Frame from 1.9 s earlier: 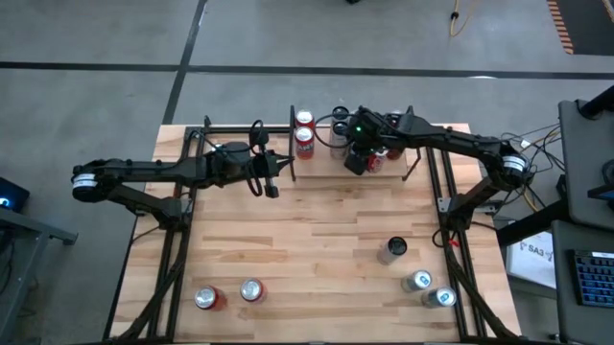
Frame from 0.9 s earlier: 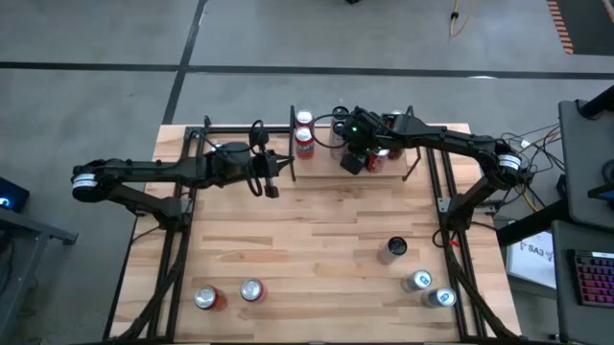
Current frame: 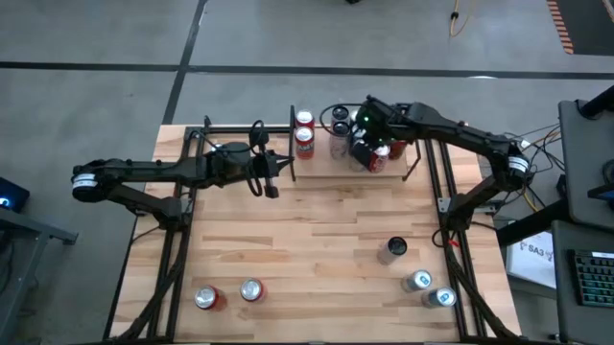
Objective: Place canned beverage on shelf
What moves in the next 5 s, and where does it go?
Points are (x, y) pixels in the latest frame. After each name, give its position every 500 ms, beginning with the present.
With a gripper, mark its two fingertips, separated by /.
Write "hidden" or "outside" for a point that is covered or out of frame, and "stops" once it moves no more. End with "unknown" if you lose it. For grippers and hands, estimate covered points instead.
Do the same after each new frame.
robot's right gripper: (365, 139)/(365, 138) (371, 144)/(371, 144) (369, 146)/(369, 146) (368, 149)/(368, 149) (361, 152)/(361, 152) (355, 151)/(356, 150) (357, 146)/(357, 146) (364, 145)/(364, 145) (366, 147)/(366, 146) (366, 146)/(366, 146) (355, 138)/(355, 138)

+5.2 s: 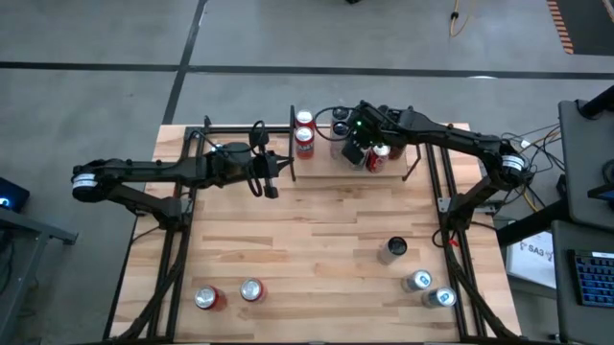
robot's left gripper: (293, 159)/(293, 159) (295, 174)/(295, 174) (278, 199)/(278, 199) (276, 246)/(276, 246) (260, 277)/(260, 285) (255, 267)/(258, 298) (251, 275)/(254, 305) (252, 276)/(256, 305) (254, 281)/(257, 302) (262, 260)/(262, 282) (292, 212)/(287, 231)
robot's right gripper: (357, 135)/(357, 135) (352, 145)/(352, 145) (344, 191)/(344, 190) (345, 211)/(345, 210) (344, 213)/(344, 212) (344, 213)/(344, 213) (344, 213)/(344, 213) (344, 213)/(344, 213) (344, 213)/(344, 213) (346, 214)/(346, 213) (351, 212)/(351, 211)

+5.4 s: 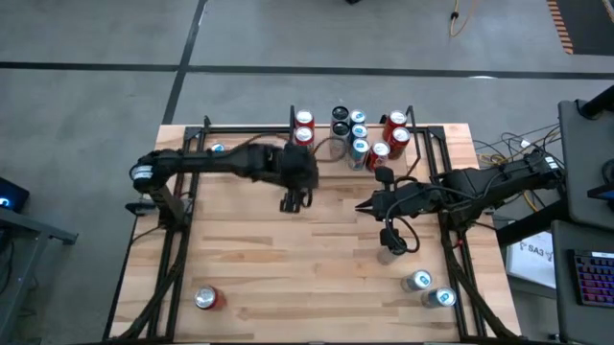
robot's left gripper: (308, 174)/(305, 193) (319, 161)/(316, 179) (320, 154)/(319, 171) (319, 153)/(317, 171) (320, 149)/(319, 169) (319, 147)/(319, 168) (317, 143)/(318, 165) (302, 153)/(306, 175) (284, 146)/(291, 169) (264, 147)/(270, 167) (255, 148)/(257, 153)
robot's right gripper: (356, 209)/(356, 209) (356, 209)/(356, 209) (357, 209)/(357, 209) (357, 209)/(357, 209) (357, 209)/(357, 209) (356, 206)/(356, 206) (347, 199)/(347, 199) (336, 191)/(336, 190) (332, 165)/(332, 165) (329, 162)/(329, 162) (326, 162)/(326, 162)

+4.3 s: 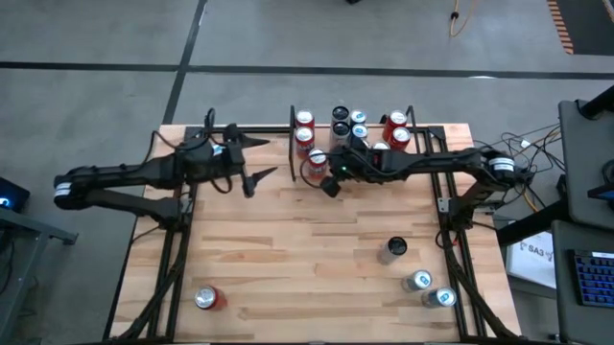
red soda can: (318, 164) (318, 164) (316, 163) (315, 163) (311, 164) (307, 162) stops
robot's left gripper: (270, 142)/(277, 166) (256, 146)/(260, 156) (257, 151)/(258, 151) stops
robot's right gripper: (329, 164)/(329, 163) (328, 162)/(328, 161) (322, 160)/(322, 160) (324, 156)/(324, 156) (322, 156)/(323, 156) (319, 156)/(319, 156) (316, 155)/(317, 155) (311, 157)/(311, 156) (309, 157)/(309, 157) (308, 157)/(308, 156) (313, 152)/(313, 152)

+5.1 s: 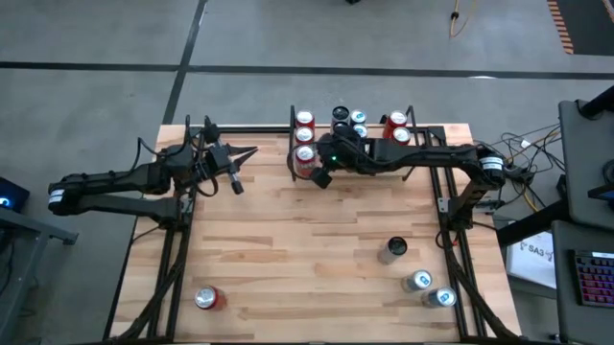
robot's left gripper: (257, 148)/(257, 148) (257, 148)/(257, 148) (257, 148)/(257, 148) (257, 148)/(257, 148) (257, 148)/(258, 149) (264, 156)/(264, 156) (281, 187)/(281, 188) (281, 211)/(281, 212) (260, 222)/(260, 222) (216, 282)/(216, 283) (209, 294)/(210, 300)
robot's right gripper: (319, 152)/(319, 152) (350, 151)/(350, 151) (353, 148)/(353, 148) (351, 149)/(351, 149) (348, 169)/(348, 169) (349, 218)/(349, 218) (376, 253)/(376, 253) (390, 275)/(390, 275) (388, 273)/(388, 273) (385, 269)/(385, 269) (384, 269)/(384, 269)

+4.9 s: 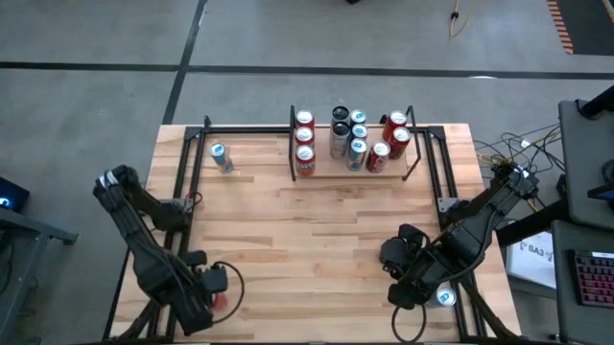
red soda can: (210, 298) (210, 298) (210, 298) (210, 298) (210, 298) (240, 277) (269, 257) (289, 244) (292, 243) (292, 242) (300, 230)
robot's left gripper: (209, 295)/(209, 298) (204, 288)/(209, 312) (198, 280)/(207, 306) (201, 282)/(211, 307) (203, 285)/(211, 307) (213, 279)/(222, 297) (262, 242)/(271, 261) (279, 229)/(285, 250) (283, 229)/(287, 251) (285, 229)/(288, 250) (287, 219)/(289, 248)
robot's right gripper: (384, 269)/(384, 269) (383, 271)/(383, 270) (383, 272)/(383, 271) (383, 272)/(383, 272) (382, 271)/(382, 271) (372, 269)/(372, 269) (348, 253)/(348, 253) (326, 261)/(331, 245) (301, 257)/(308, 230) (289, 250)/(294, 225) (303, 241)/(306, 221)

